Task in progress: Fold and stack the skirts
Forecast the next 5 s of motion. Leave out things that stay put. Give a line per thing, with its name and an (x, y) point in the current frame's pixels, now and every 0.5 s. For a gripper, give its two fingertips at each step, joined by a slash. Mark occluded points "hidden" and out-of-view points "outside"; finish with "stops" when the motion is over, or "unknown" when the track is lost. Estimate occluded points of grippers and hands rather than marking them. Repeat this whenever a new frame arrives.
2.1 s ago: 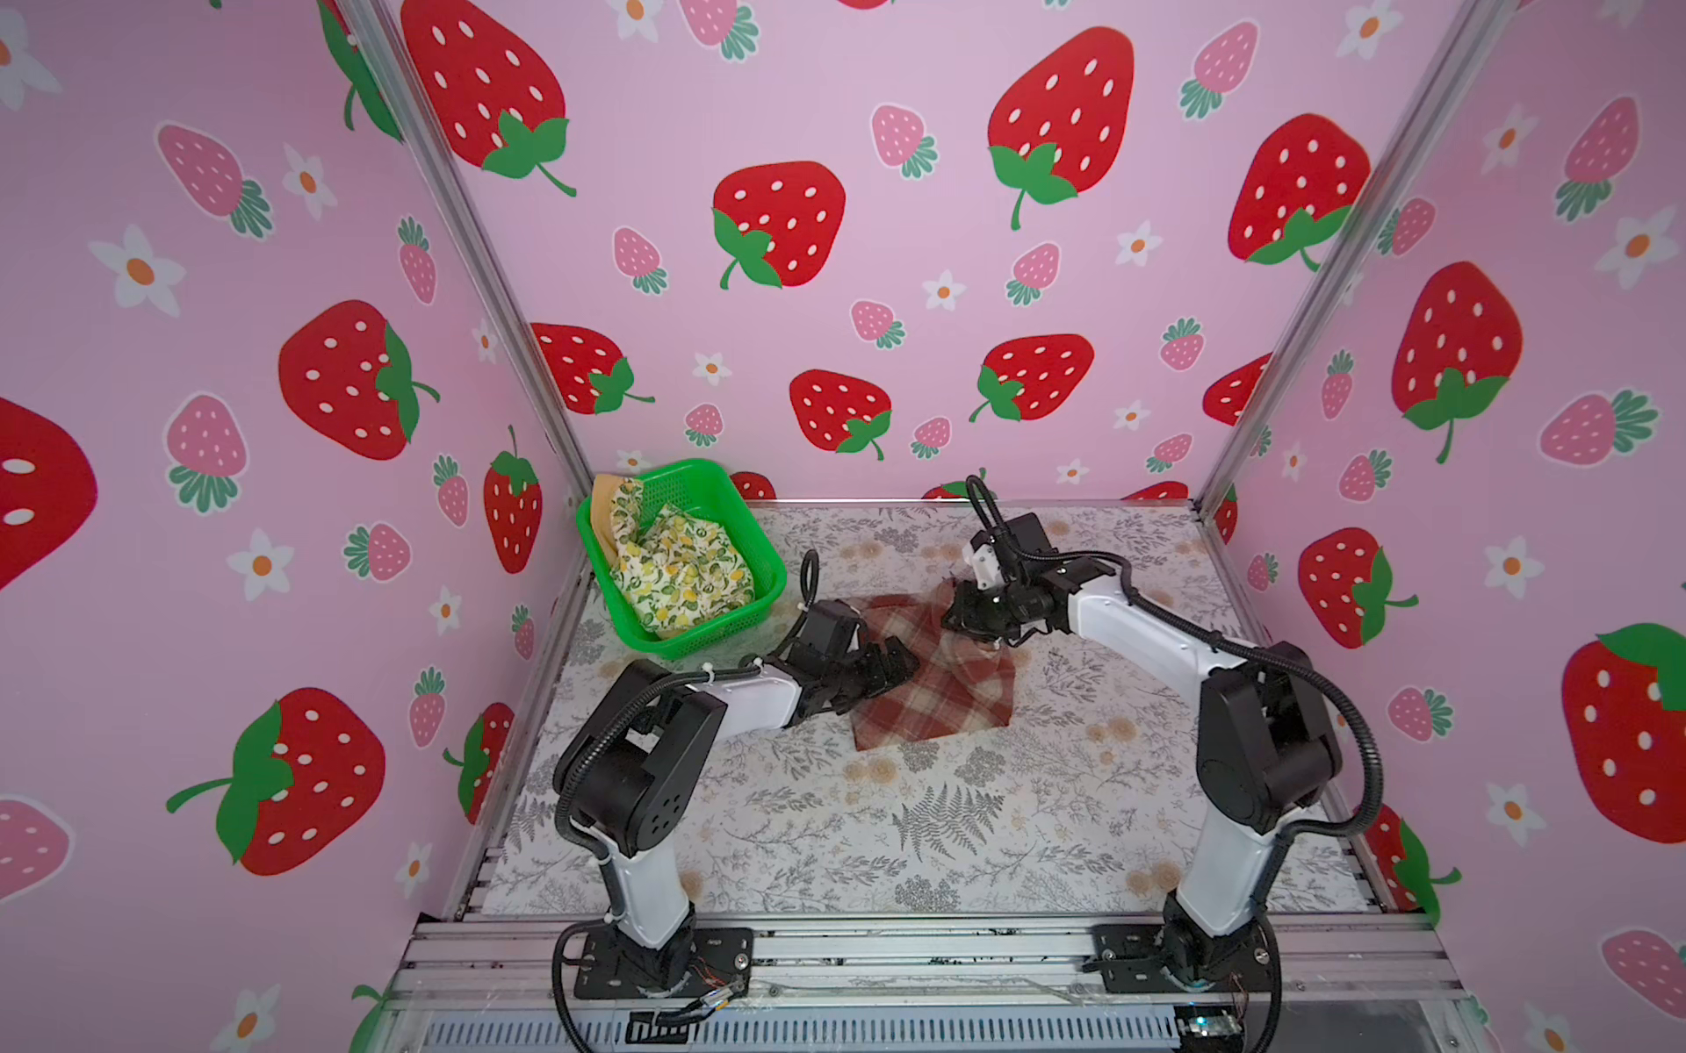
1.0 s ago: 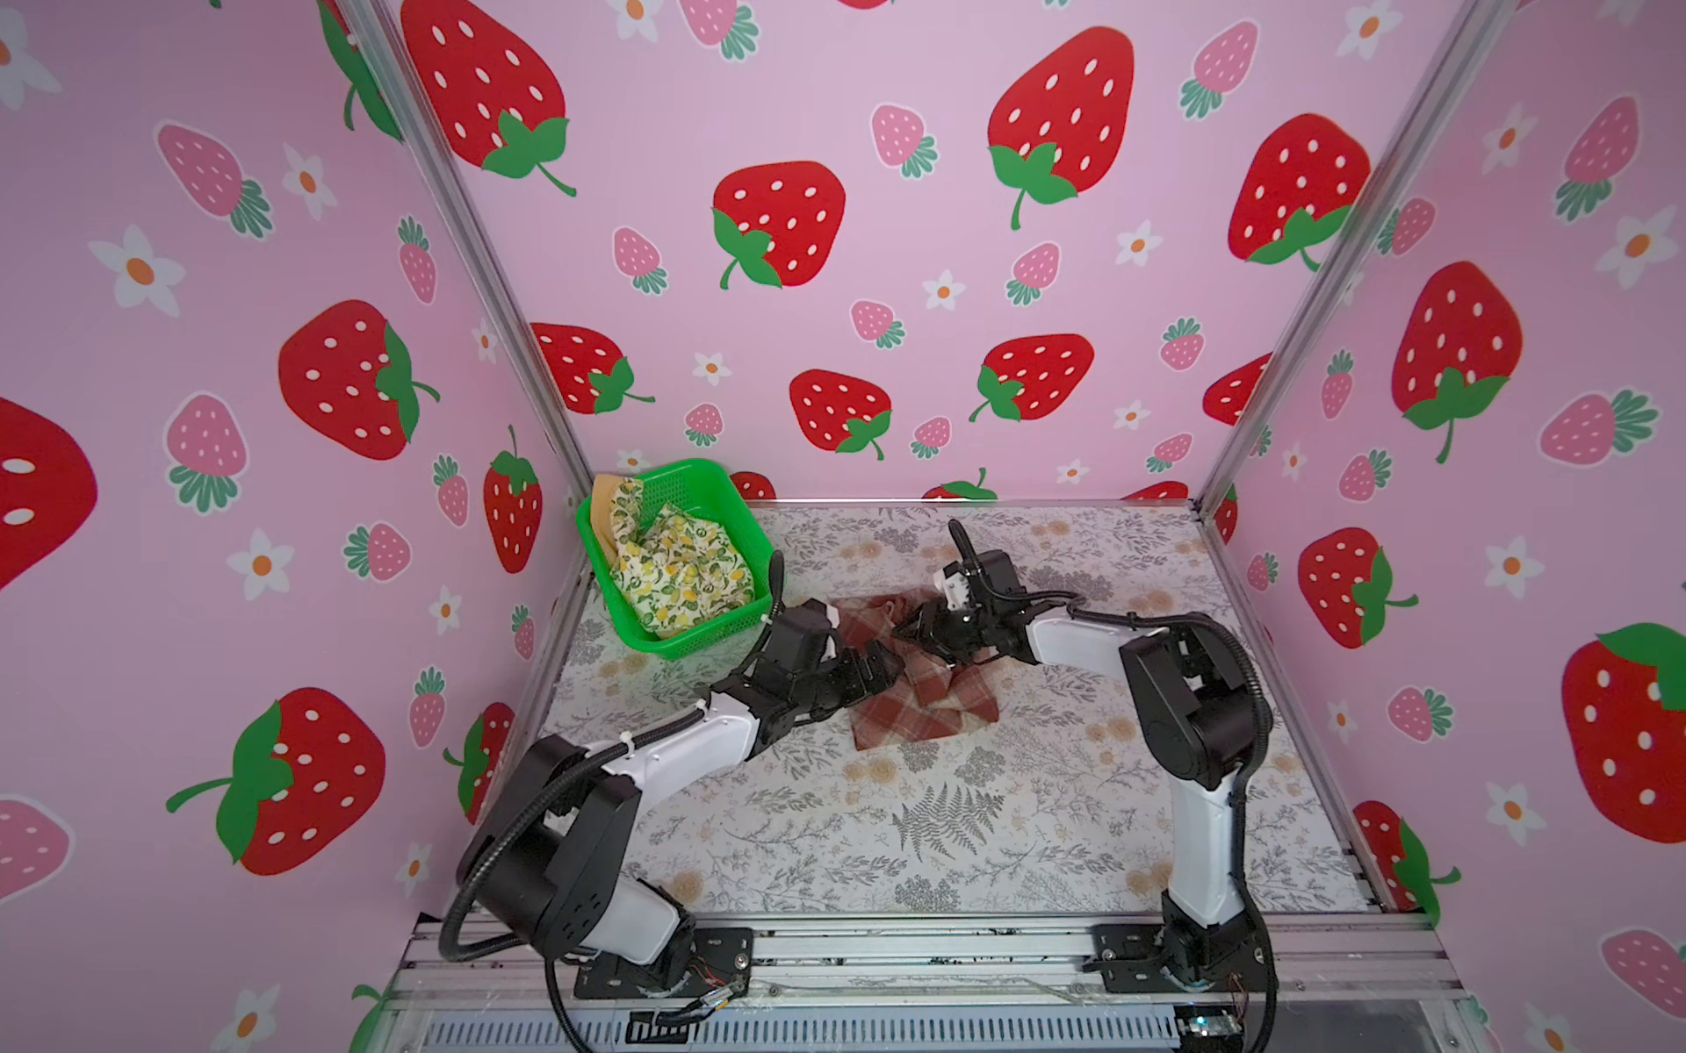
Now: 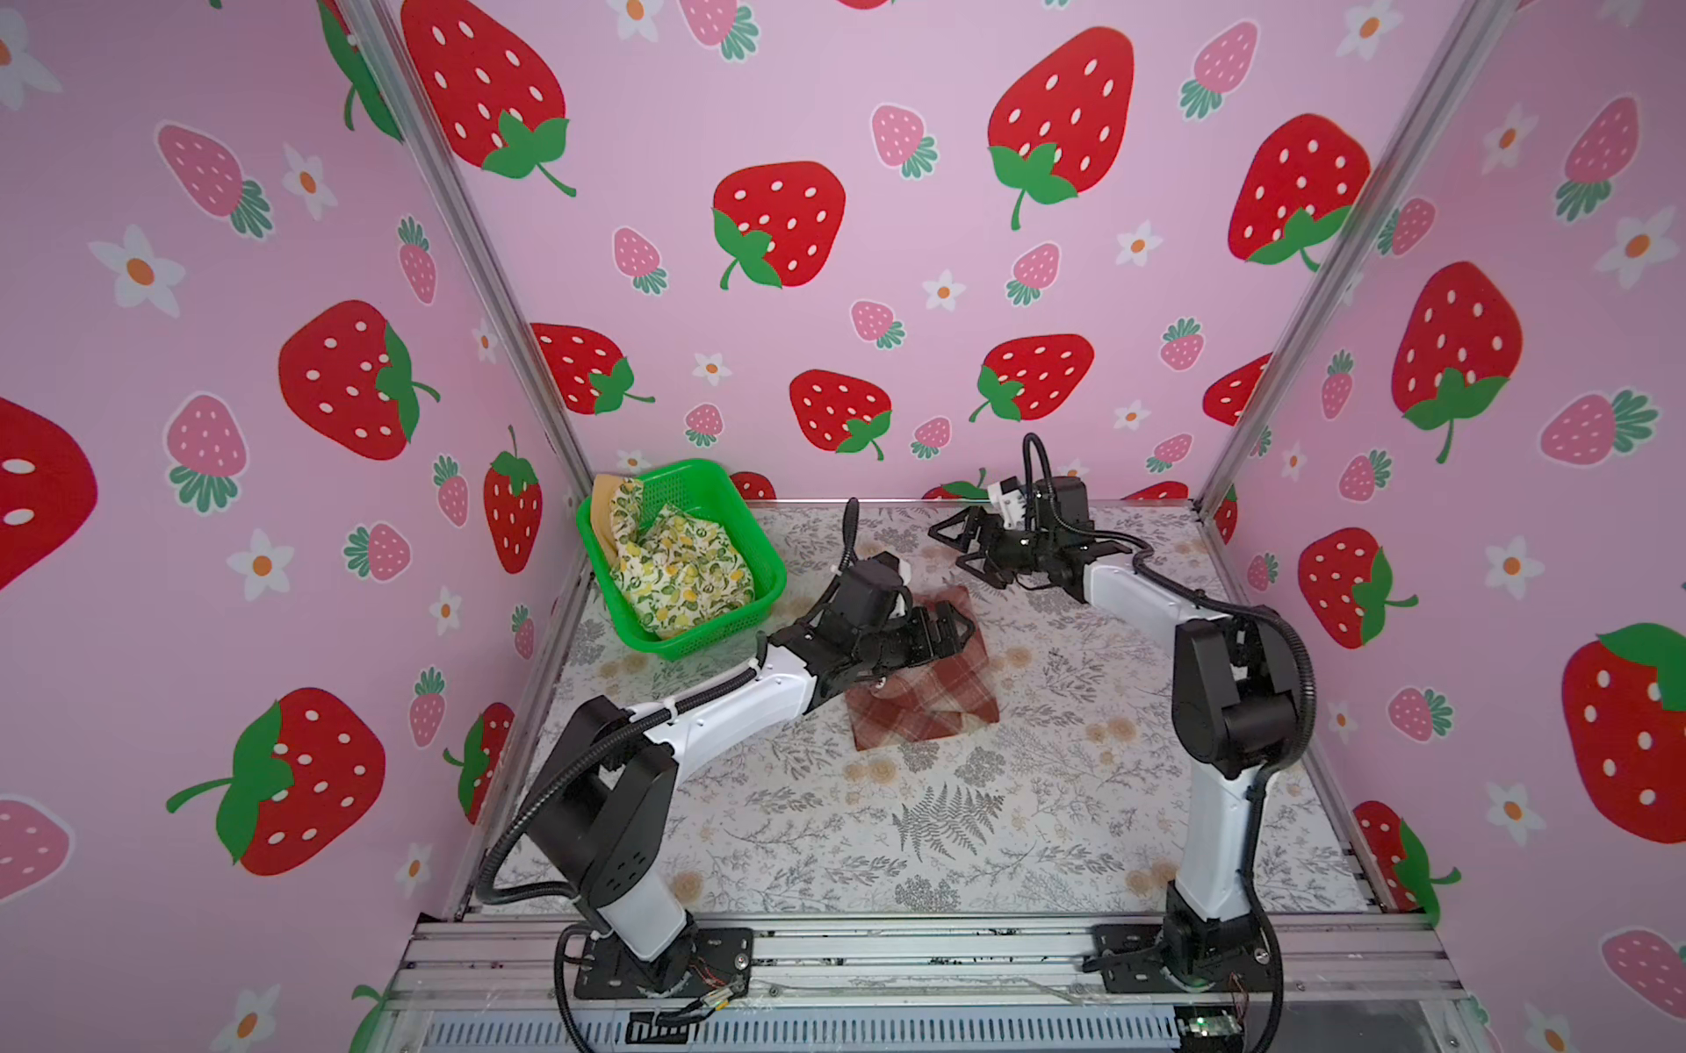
robot's left gripper: (924, 641)/(972, 625) (926, 667)/(972, 648) (889, 697)/(936, 677) (858, 653)/(900, 628) (837, 617)/(883, 592) (856, 681)/(897, 654) (852, 711)/(892, 684) (850, 711)/(890, 685) (834, 645)/(879, 621) (790, 651)/(839, 624) (770, 648)/(819, 619)
robot's right gripper: (931, 529)/(953, 558) (925, 576)/(949, 604) (938, 591)/(962, 616) (943, 649)/(971, 671) (930, 602)/(967, 614) (891, 598)/(919, 604) (882, 604)/(909, 613) (896, 588)/(930, 594) (927, 616)/(968, 616) (924, 655)/(959, 653) (940, 649)/(945, 649)

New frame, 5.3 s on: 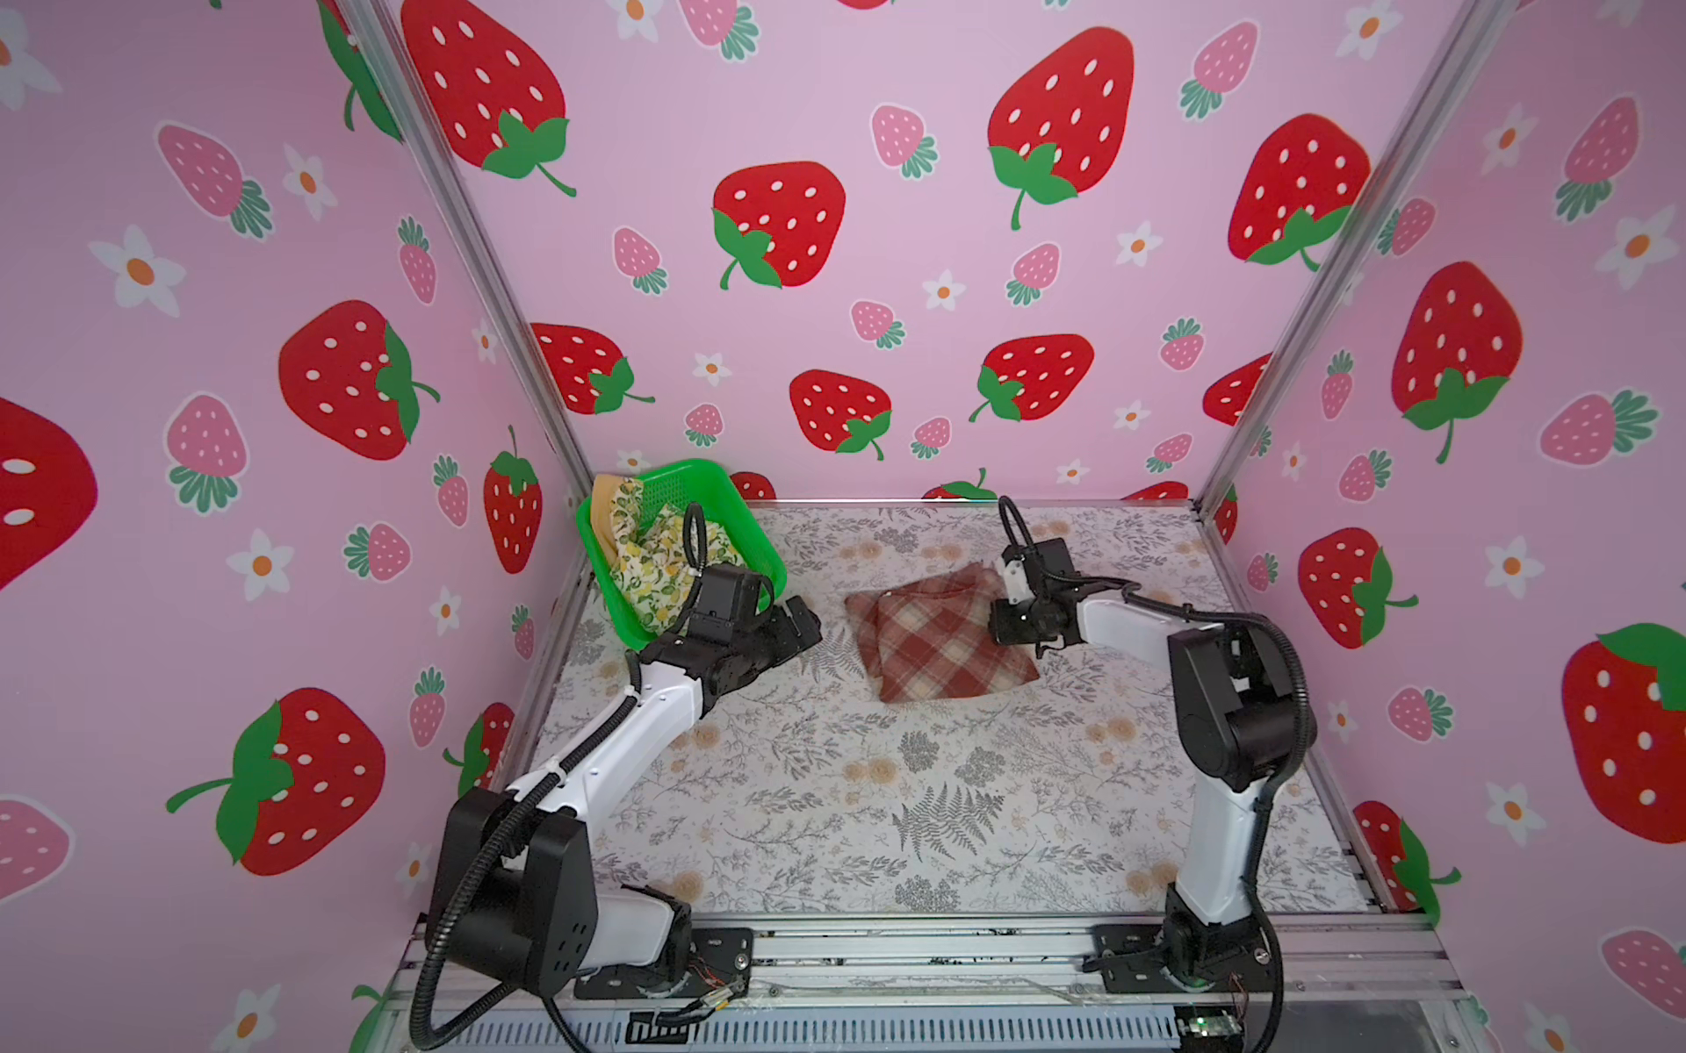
red plaid skirt: (938, 634) (1052, 582) (1073, 574) stops
lemon print skirt: (680, 569) (680, 569) (680, 569) (680, 569) (682, 571) (685, 574) (689, 573) (693, 571) (715, 544) (721, 538) (705, 513)
tan skirt: (632, 532) (632, 532) (632, 532) (632, 532) hidden hidden hidden (677, 582) (675, 594) (679, 593) (675, 573)
robot's left gripper: (769, 646)/(818, 617) (782, 637)/(829, 609) (771, 618)/(818, 589) (705, 570)/(754, 534) (636, 565)/(684, 528) (623, 562)/(666, 530) (642, 577)/(667, 561) (665, 548)/(666, 548) (702, 473)/(703, 473) (707, 476)/(709, 475) (671, 445)/(672, 444)
robot's right gripper: (991, 620)/(996, 620) (1105, 567)/(1109, 567) (1131, 558)/(1148, 557) (1102, 506)/(1161, 513) (1002, 533)/(1056, 537) (957, 586)/(1008, 587) (953, 593)/(1002, 595) (955, 592)/(1004, 593) (957, 590)/(1007, 591) (959, 585)/(1009, 587) (952, 597)/(1001, 599)

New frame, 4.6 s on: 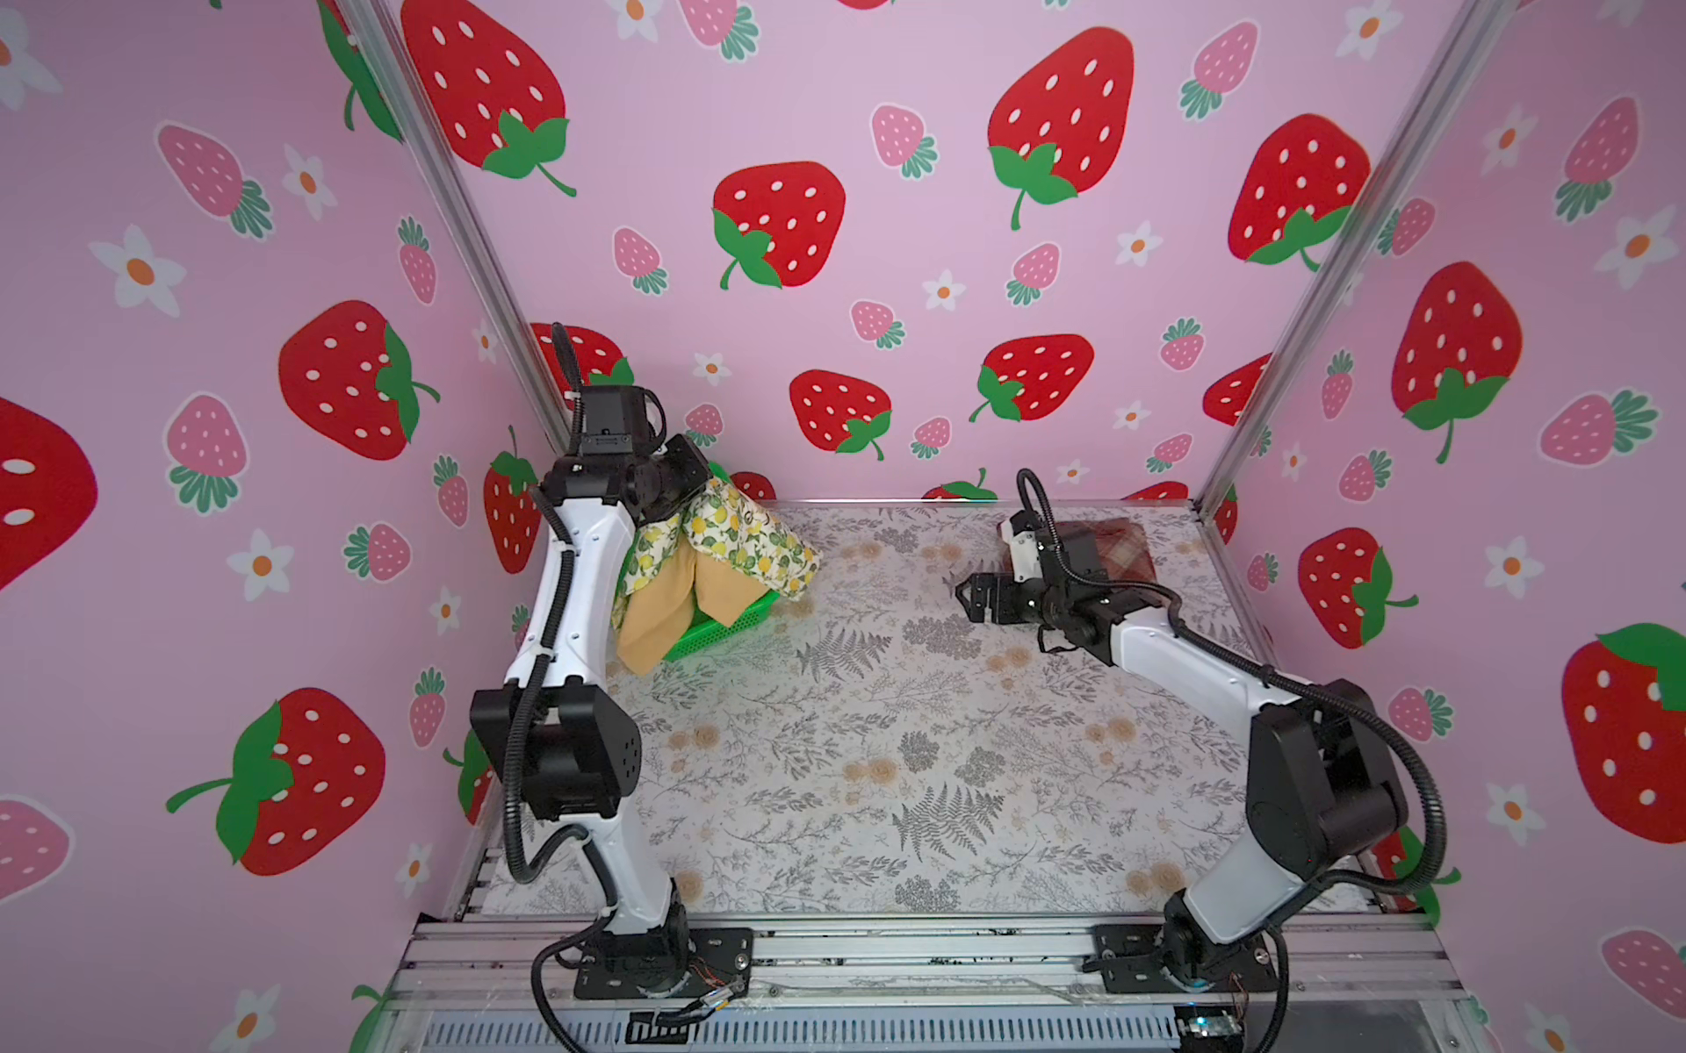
lemon print skirt: (722, 537) (703, 513) (703, 547) (705, 562) (706, 563) (706, 564) (706, 565) (706, 566) (712, 559) (752, 550) (800, 561)
robot's left gripper: (706, 473)/(706, 473) (664, 450)/(665, 450) (681, 518)/(682, 518) (696, 528)/(712, 515) (693, 543)/(710, 530) (707, 590)/(725, 577) (708, 583)/(725, 569) (716, 573)/(720, 568) (723, 548)/(724, 547) (719, 474)/(721, 473) (826, 471)/(828, 471)
robot's right gripper: (959, 585)/(1009, 587) (951, 598)/(1000, 601) (947, 600)/(994, 603) (946, 616)/(992, 619) (943, 617)/(989, 620) (942, 623)/(986, 626) (942, 627)/(986, 630) (943, 634)/(988, 637) (941, 637)/(986, 640) (939, 637)/(983, 640) (968, 581)/(1015, 588)

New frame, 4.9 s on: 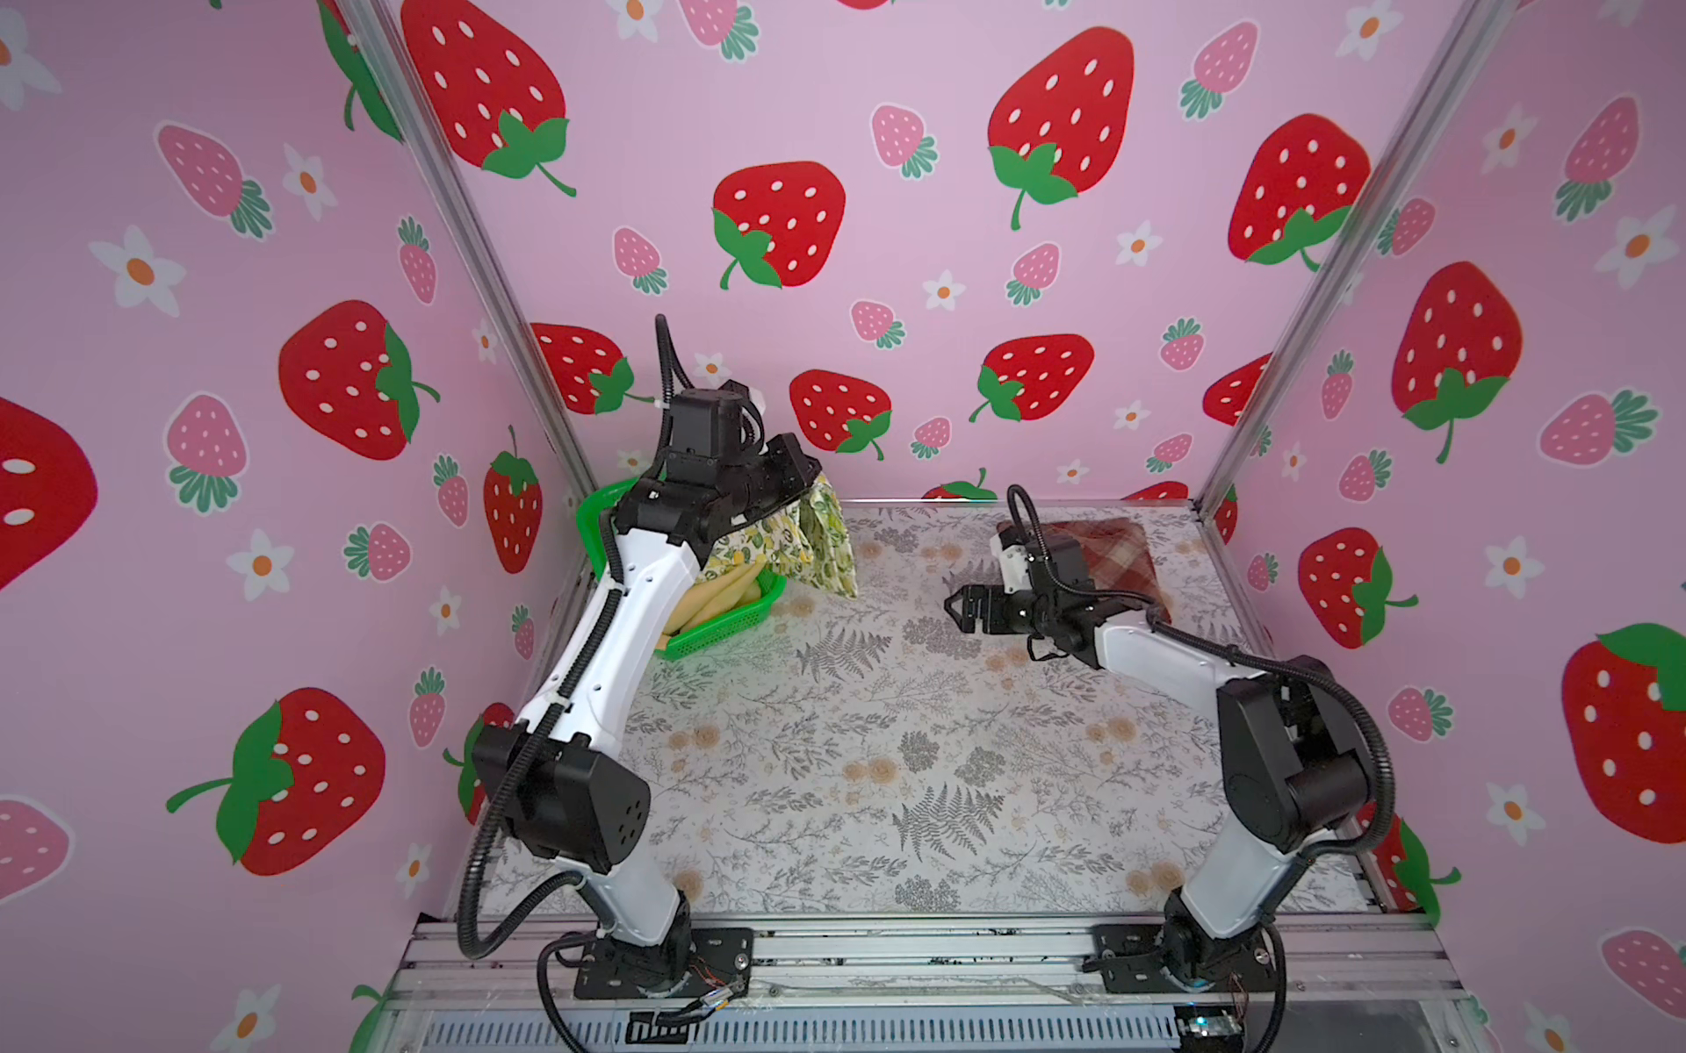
lemon print skirt: (782, 542) (848, 614) (816, 678) (860, 701) (923, 699) (940, 695) (939, 693) (939, 692) (940, 691) (948, 686) (960, 682)
robot's left gripper: (815, 466)/(816, 465) (855, 523)/(857, 523) (812, 597)/(814, 597) (940, 658)/(942, 659) (1043, 650)/(1055, 655) (944, 620)/(992, 628) (829, 650)/(879, 633) (810, 658)/(856, 635) (814, 683)/(855, 659) (829, 695)/(871, 677) (836, 668)/(877, 651)
robot's right gripper: (950, 598)/(995, 602) (991, 558)/(1039, 564) (991, 561)/(1040, 567) (993, 576)/(1043, 583) (1063, 576)/(1122, 590) (1033, 602)/(1093, 605) (952, 688)/(1001, 671) (960, 694)/(988, 683) (970, 677)/(978, 673) (993, 626)/(999, 624) (1035, 600)/(1041, 600)

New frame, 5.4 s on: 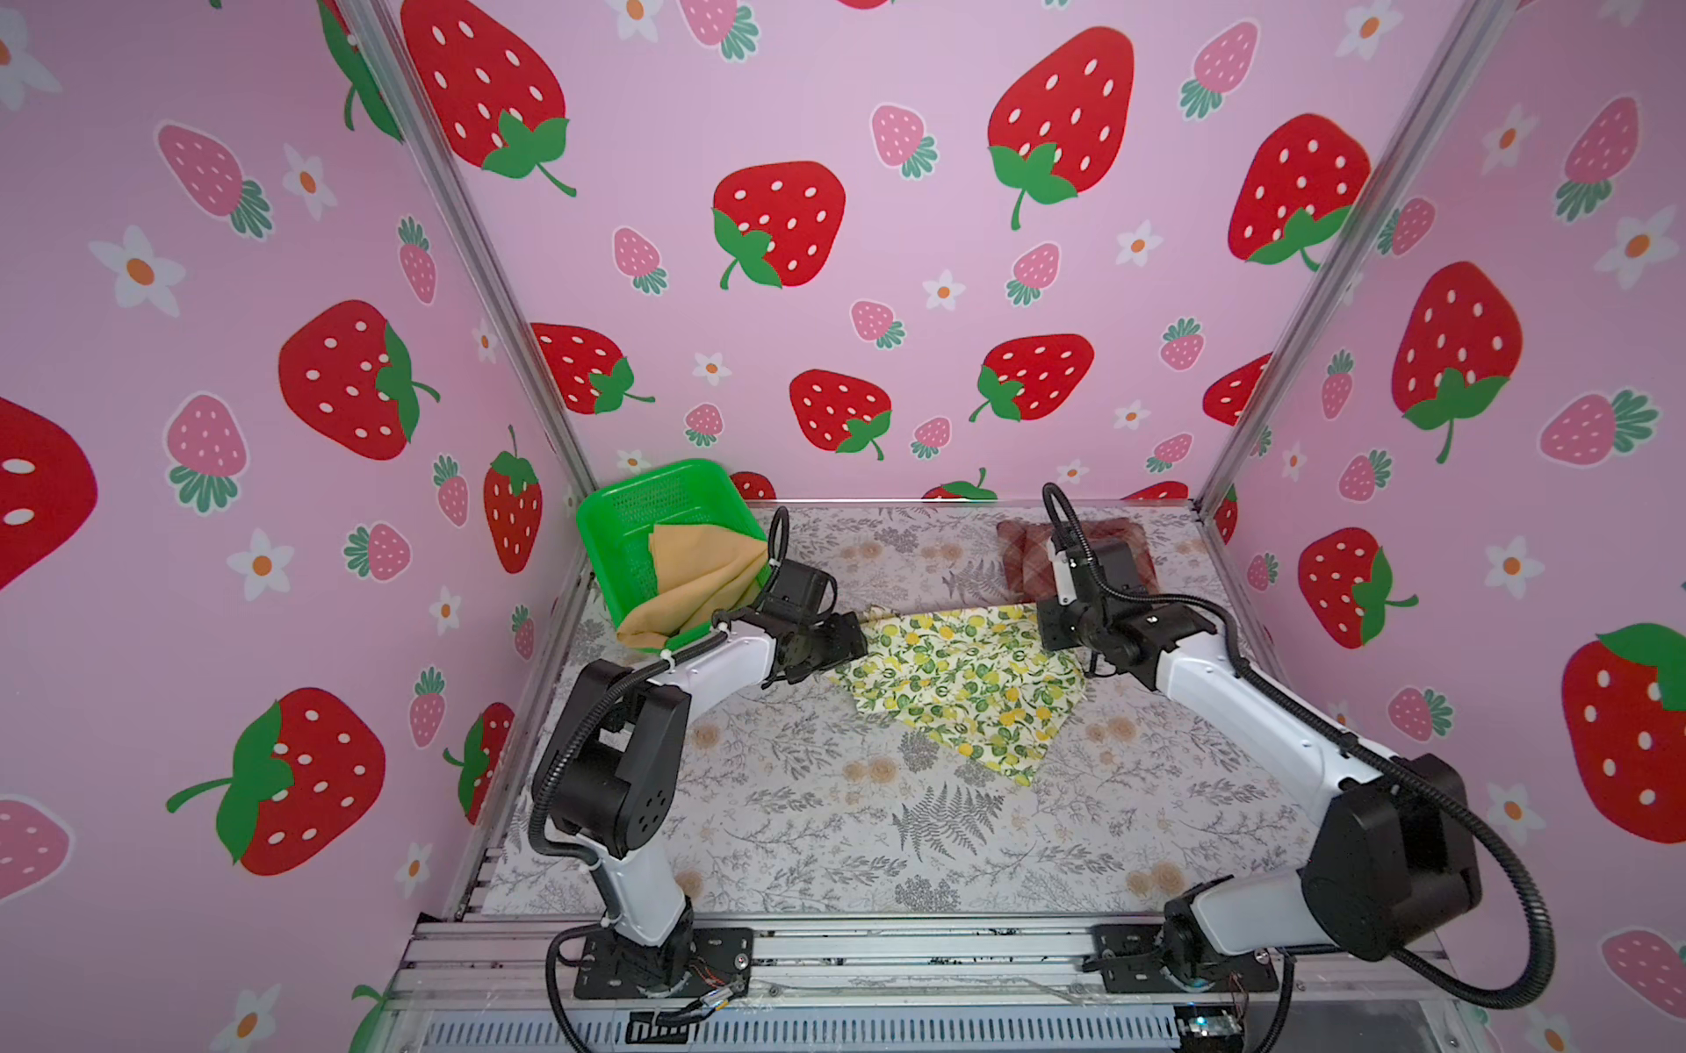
lemon print skirt: (969, 679) (972, 682) (967, 687) (969, 693) (969, 695) (960, 690) (900, 675) (792, 664) (824, 688) (867, 680) (859, 675)
robot's left gripper: (826, 655)/(869, 637) (835, 627)/(876, 613) (841, 616)/(882, 584) (876, 642)/(907, 601) (891, 643)/(908, 618) (889, 604)/(889, 604) (823, 536)/(823, 536) (842, 486)/(842, 486) (915, 543)/(916, 543) (963, 544)/(973, 535) (850, 566)/(885, 527)
robot's right gripper: (1053, 606)/(1059, 605) (1059, 613)/(1065, 612) (1062, 645)/(1069, 645) (1064, 659)/(1070, 659) (1068, 672)/(1074, 672) (1052, 667)/(1058, 666) (995, 637)/(1001, 633) (988, 625)/(992, 622) (961, 640)/(1017, 627) (938, 674)/(997, 662) (893, 694)/(950, 680)

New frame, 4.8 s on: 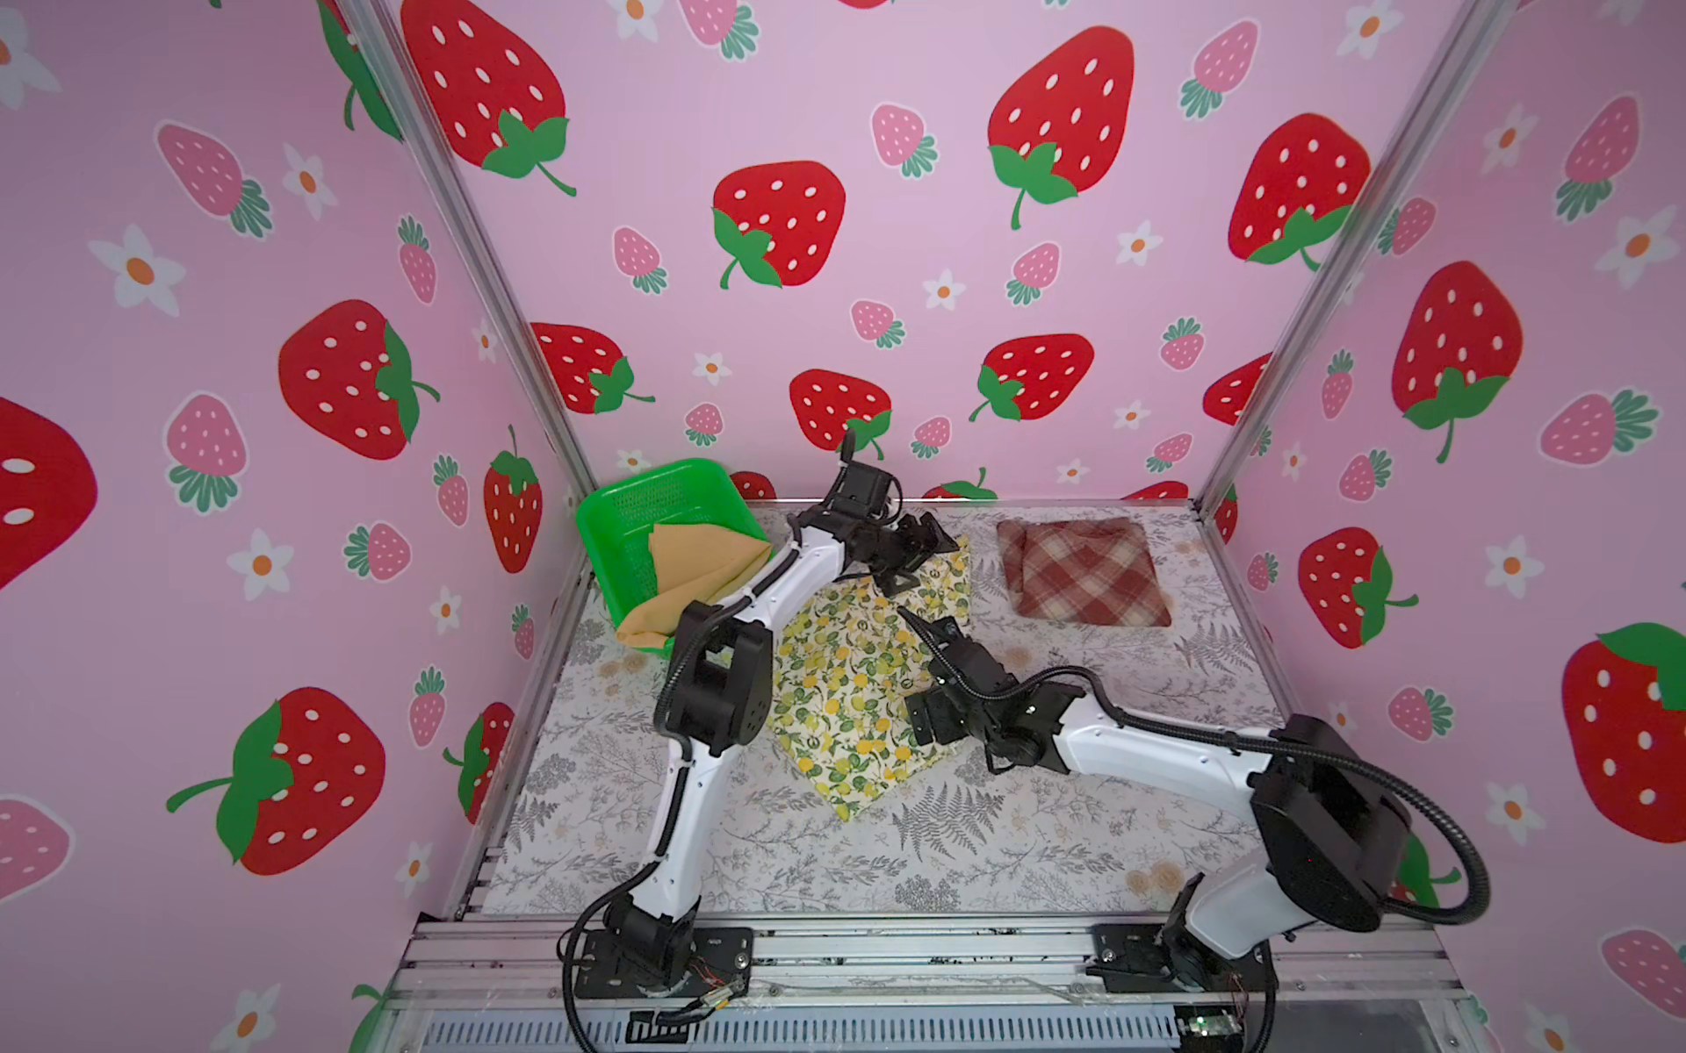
lemon print skirt: (859, 677) (859, 673) (859, 671) (862, 671) (869, 673) (918, 676) (939, 677) stops
robot's left gripper: (925, 574)/(958, 544) (805, 600)/(838, 559) (781, 609)/(812, 567) (773, 625)/(803, 581) (769, 633)/(801, 592) (777, 646)/(809, 606) (775, 680)/(811, 640) (752, 714)/(787, 677) (759, 693)/(790, 660) stops
robot's right gripper: (910, 699)/(969, 683) (877, 693)/(923, 680) (864, 682)/(899, 671) (886, 676)/(895, 674) (935, 654)/(936, 653) (1093, 663)/(1102, 667) (1011, 628)/(1067, 639) (902, 752)/(958, 720) (900, 823)/(945, 782) (915, 856)/(952, 819) (930, 827)/(954, 809)

